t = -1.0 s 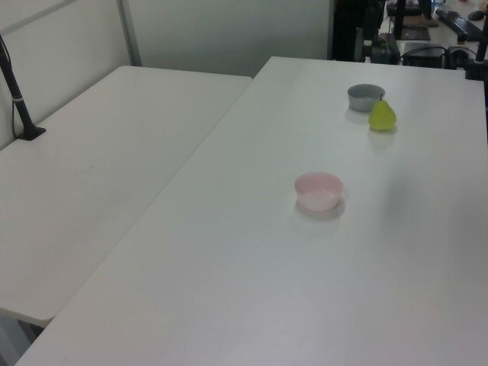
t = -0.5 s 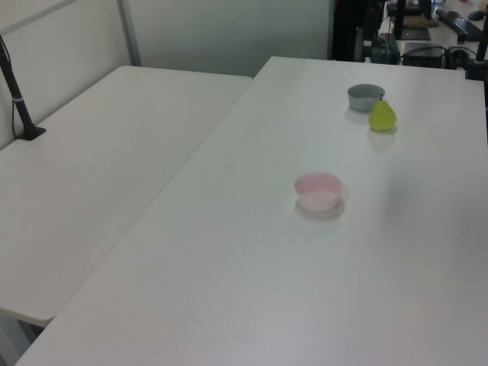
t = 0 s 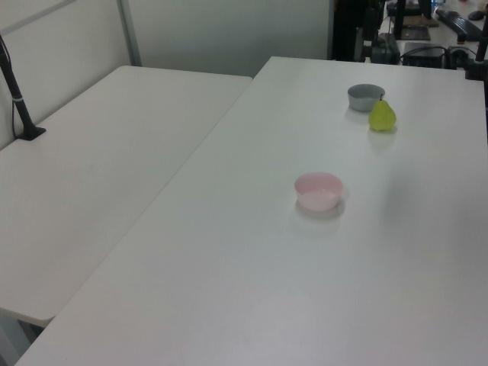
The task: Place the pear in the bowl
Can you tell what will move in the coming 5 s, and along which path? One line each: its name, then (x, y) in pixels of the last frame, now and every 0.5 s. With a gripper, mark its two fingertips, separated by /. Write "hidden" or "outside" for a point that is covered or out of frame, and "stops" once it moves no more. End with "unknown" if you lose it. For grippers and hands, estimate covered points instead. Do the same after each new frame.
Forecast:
green pear: (382, 116) (382, 116) (382, 116) (382, 116) (382, 116) (382, 116) (382, 114) (383, 107) (381, 80) (379, 51) (362, 53)
gripper: (371, 47)/(366, 57) (381, 40)/(385, 52) (401, 30)/(406, 43) (400, 55)/(403, 69) (393, 82)/(394, 96) (389, 100)/(389, 114) (385, 111)/(385, 123) (386, 112)/(385, 122) (384, 83)/(383, 92) (385, 44)/(386, 52) (365, 50)/(364, 59)

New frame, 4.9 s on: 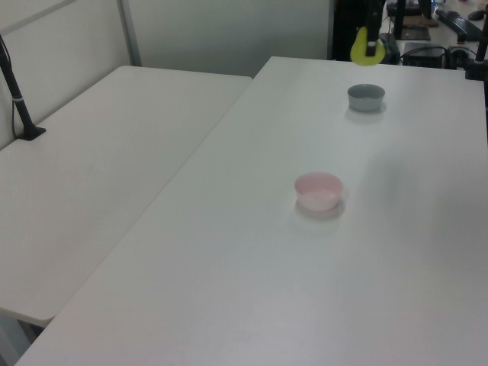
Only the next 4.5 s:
green pear: (368, 48) (339, 74) (321, 129) (313, 167) (316, 181) (322, 186) stops
gripper: (372, 47)/(371, 56) (345, 73)/(342, 82) (319, 132)/(317, 143) (318, 165)/(318, 178) (319, 178)/(319, 193) (319, 170)/(319, 189) (319, 147)/(314, 166) (339, 93)/(331, 109) (375, 49)/(365, 62) (368, 46)/(363, 58)

